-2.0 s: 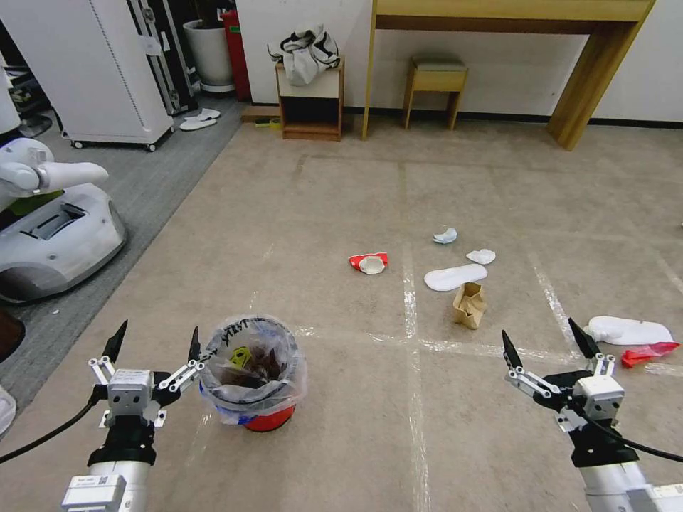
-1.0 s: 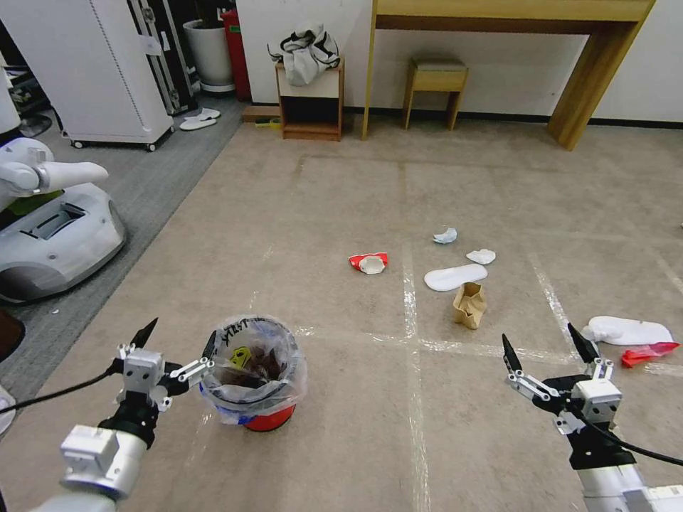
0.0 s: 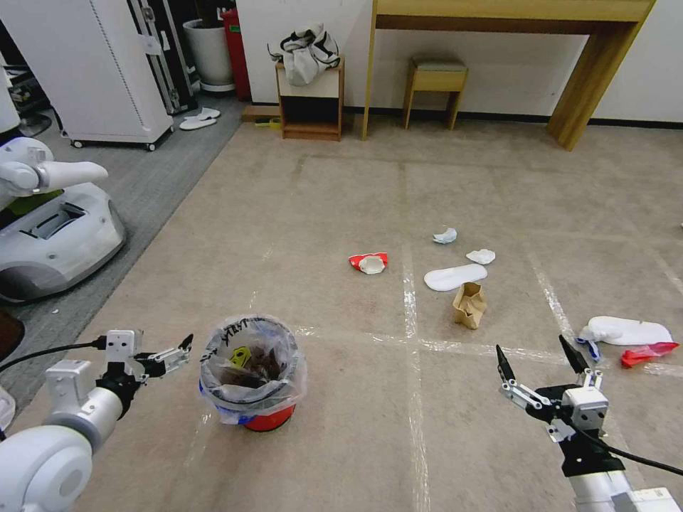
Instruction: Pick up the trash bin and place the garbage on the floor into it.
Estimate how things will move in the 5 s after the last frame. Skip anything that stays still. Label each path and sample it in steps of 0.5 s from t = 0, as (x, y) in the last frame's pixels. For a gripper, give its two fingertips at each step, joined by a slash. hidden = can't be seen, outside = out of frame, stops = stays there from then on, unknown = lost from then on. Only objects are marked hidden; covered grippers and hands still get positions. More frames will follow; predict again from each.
robot's left gripper: (141, 336)/(192, 337) (152, 347)/(201, 353) (155, 356)/(203, 360) (157, 358)/(202, 357) (171, 362)/(214, 359) (181, 351)/(221, 346) (188, 354)/(226, 346) (199, 358)/(236, 350) (215, 357)/(237, 352) (227, 355)/(230, 354) (227, 354)/(228, 354)
robot's right gripper: (563, 340)/(500, 348) (559, 347)/(497, 355) (560, 348)/(498, 355) (560, 352)/(499, 359) (562, 355)/(500, 361) (561, 360)/(501, 365) (564, 362)/(504, 366) (567, 363)/(507, 367) (569, 362)/(510, 366) stops

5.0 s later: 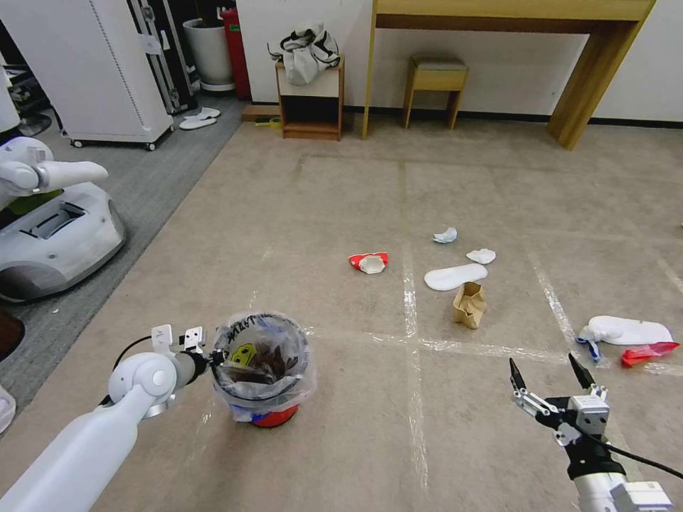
red trash bin with plastic liner: (265, 367) (265, 367) (270, 373) (292, 368) (328, 359) (343, 368) (348, 374) (342, 372) (339, 368) (334, 369) (333, 373)
robot's left gripper: (227, 354)/(227, 354) (221, 347)/(221, 347) (224, 353)/(225, 353) (244, 349)/(245, 349) (281, 333)/(282, 333) (299, 342)/(300, 342) (300, 347)/(301, 347) (292, 346)/(293, 346) (289, 344)/(290, 344) (283, 345)/(284, 345) (283, 350)/(284, 350)
robot's right gripper: (572, 358)/(513, 361) (582, 350)/(521, 354) (586, 343)/(523, 348) (589, 336)/(524, 341) (600, 333)/(532, 338) (598, 334)/(531, 339) (605, 334)/(537, 339) (604, 333)/(535, 338) (602, 330)/(534, 336) (596, 330)/(529, 337) (591, 329)/(525, 337)

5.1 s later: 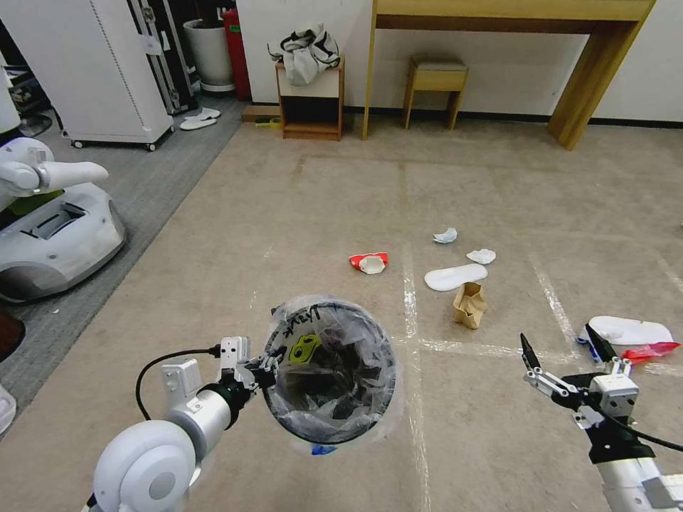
brown paper bag: (470, 305) (470, 305) (470, 307) (473, 313) (475, 318) (478, 326) (482, 336) (489, 354) (498, 377) (502, 396) (493, 396)

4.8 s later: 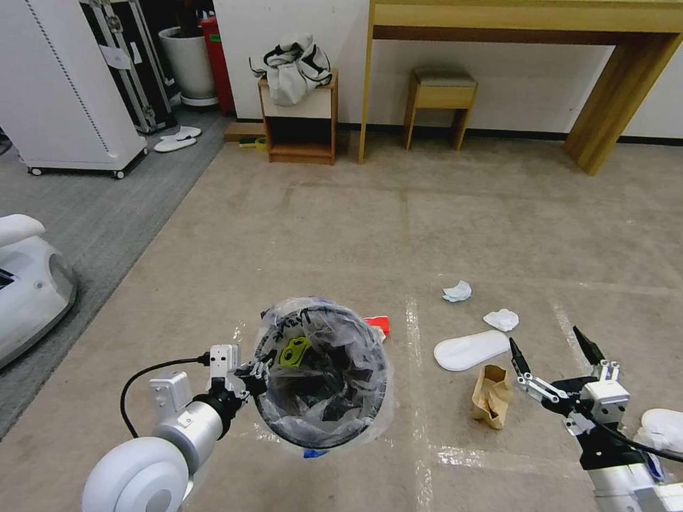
red trash bin with plastic liner: (324, 375) (324, 375) (324, 374) (318, 368) (347, 374) (344, 374) (338, 375) (330, 371) stops
brown paper bag: (492, 396) (494, 397) (496, 403) (503, 423) stops
robot's left gripper: (273, 353)/(274, 353) (273, 353)/(274, 353) (273, 353)/(274, 353) (259, 347)/(260, 347) (300, 353)/(301, 353) (319, 361)/(320, 361) (285, 354)/(286, 354) (278, 350)/(279, 349) (273, 350)/(274, 350) (276, 350)/(277, 350) (279, 352)/(280, 352)
robot's right gripper: (578, 331)/(513, 341) (574, 332)/(511, 343) (569, 331)/(508, 344) (574, 333)/(513, 343) (563, 340)/(506, 348) (549, 357)/(497, 363) (549, 362)/(501, 368) (549, 371)/(503, 377) (524, 396)/(483, 395) (515, 414)/(476, 405) (518, 423)/(480, 411)

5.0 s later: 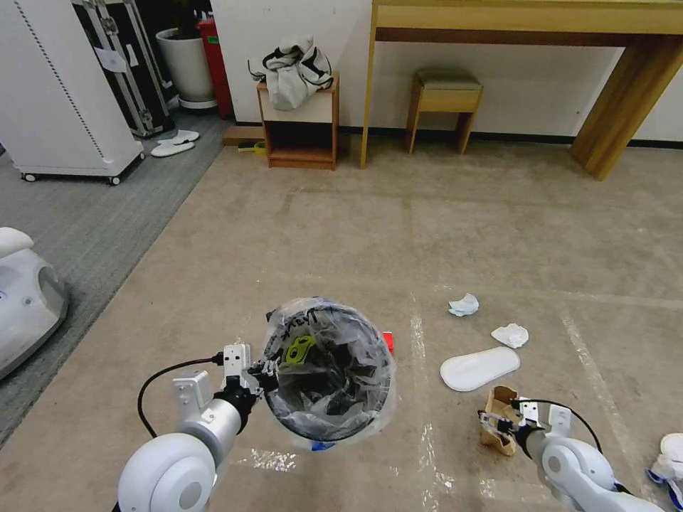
red trash bin with plastic liner: (330, 372) (330, 372) (332, 373) (332, 374) (332, 376) (336, 378) (344, 387) (351, 400) (364, 400) (367, 401) (369, 409)
brown paper bag: (503, 421) (503, 421) (503, 421) (501, 420) (495, 417) (504, 406) (509, 362) (506, 301) (472, 292) (447, 310) (424, 335)
robot's left gripper: (279, 352)/(280, 352) (280, 352)/(281, 352) (282, 351)/(283, 351) (282, 355)/(282, 355) (279, 357)/(280, 356) (283, 357)/(284, 357) (293, 365)/(294, 365) (299, 378)/(300, 378) (308, 378)/(309, 378) (315, 380)/(316, 380) (308, 387)/(309, 387)
robot's right gripper: (518, 423)/(480, 411) (499, 405)/(463, 394) (507, 411)/(471, 399) (502, 411)/(477, 403) (488, 411)/(482, 409) (489, 400)/(489, 400) (517, 380)/(517, 380) (505, 293)/(505, 293) (462, 270)/(462, 270) (440, 302)/(439, 302) (417, 340)/(417, 340)

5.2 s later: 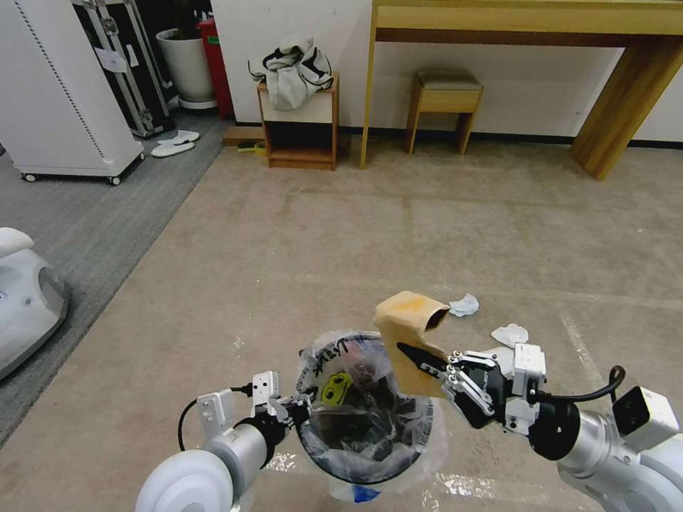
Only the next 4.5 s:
red trash bin with plastic liner: (370, 414) (389, 423) (393, 422) (388, 407) (385, 406) (382, 405) (378, 401) (366, 395) (348, 389) (333, 378)
brown paper bag: (413, 342) (393, 354) (375, 381) (375, 395) (370, 404) (365, 413) (361, 415) (348, 408) (329, 402) (316, 391)
robot's left gripper: (312, 390)/(313, 390) (336, 401)/(336, 401) (339, 399)/(340, 399) (332, 388)/(333, 388) (329, 386)/(330, 386) (329, 387)/(330, 387) (324, 383)/(325, 382) (314, 380)/(315, 379) (293, 374)/(294, 374) (282, 366)/(283, 366)
robot's right gripper: (408, 344)/(408, 345) (384, 357)/(384, 357) (369, 386)/(369, 386) (370, 402)/(370, 402) (373, 388)/(365, 413) (381, 377)/(364, 436) (387, 374)/(370, 444) (414, 335)/(397, 404) (478, 286)/(453, 337) (536, 280)/(497, 307)

